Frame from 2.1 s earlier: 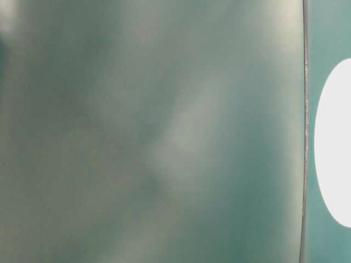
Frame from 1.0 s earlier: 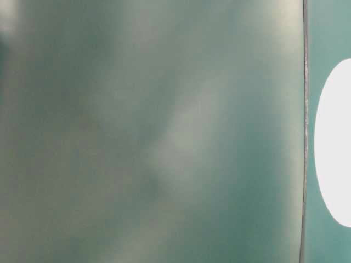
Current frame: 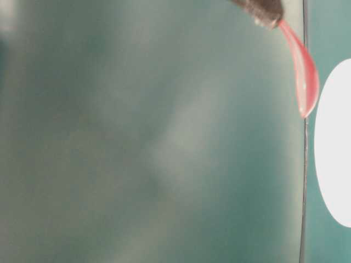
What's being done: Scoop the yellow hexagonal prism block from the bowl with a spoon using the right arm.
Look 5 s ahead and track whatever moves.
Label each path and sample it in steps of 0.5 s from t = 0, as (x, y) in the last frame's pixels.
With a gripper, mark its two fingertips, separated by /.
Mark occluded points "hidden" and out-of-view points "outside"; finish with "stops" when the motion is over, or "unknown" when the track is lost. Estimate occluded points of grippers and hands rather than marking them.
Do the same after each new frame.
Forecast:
red plastic spoon: (297, 55) (303, 70) (311, 84) (316, 89) (317, 95) (319, 97) (322, 87) (327, 82) (336, 98) (335, 122) (333, 137)
robot's right gripper: (271, 11)/(267, 22) (257, 43)/(259, 48) (284, 73)/(282, 76) (299, 79)/(297, 81) (296, 85)/(298, 80) (305, 95)/(306, 88) (316, 83)/(310, 78) (326, 78)/(316, 74) (336, 103)/(324, 96) (329, 130)/(317, 122) (321, 144)/(310, 134)

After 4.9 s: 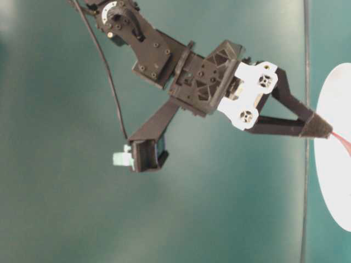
red plastic spoon: (333, 134) (332, 145) (329, 139) (326, 134) (311, 118) (302, 85) (312, 80) (320, 79) (327, 78) (333, 87) (336, 106)
robot's right gripper: (323, 141)/(312, 132) (320, 149)/(310, 140) (313, 140)/(304, 132) (318, 133)/(309, 126) (283, 112)/(278, 108) (281, 59)/(276, 56) (293, 71)/(285, 67) (295, 68)/(288, 63) (314, 71)/(305, 65) (327, 80)/(316, 73) (330, 109)/(320, 99)

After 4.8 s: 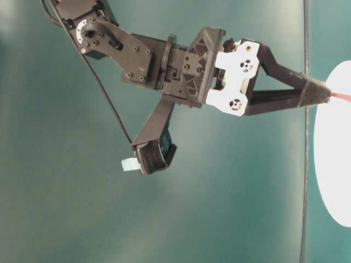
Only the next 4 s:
red plastic spoon: (335, 95) (337, 118) (338, 124) (326, 123) (298, 123) (249, 127) (198, 120) (175, 111) (162, 105)
yellow hexagonal block: hidden hidden hidden (346, 175) (307, 168) (253, 171) (199, 158) (175, 148) (161, 141)
robot's right gripper: (327, 96)/(317, 87) (328, 125)/(318, 114) (334, 135)/(322, 125) (312, 120)/(304, 113) (286, 103)/(282, 99) (237, 107)/(236, 106) (177, 94)/(181, 96) (163, 80)/(168, 84) (140, 73)/(147, 78)

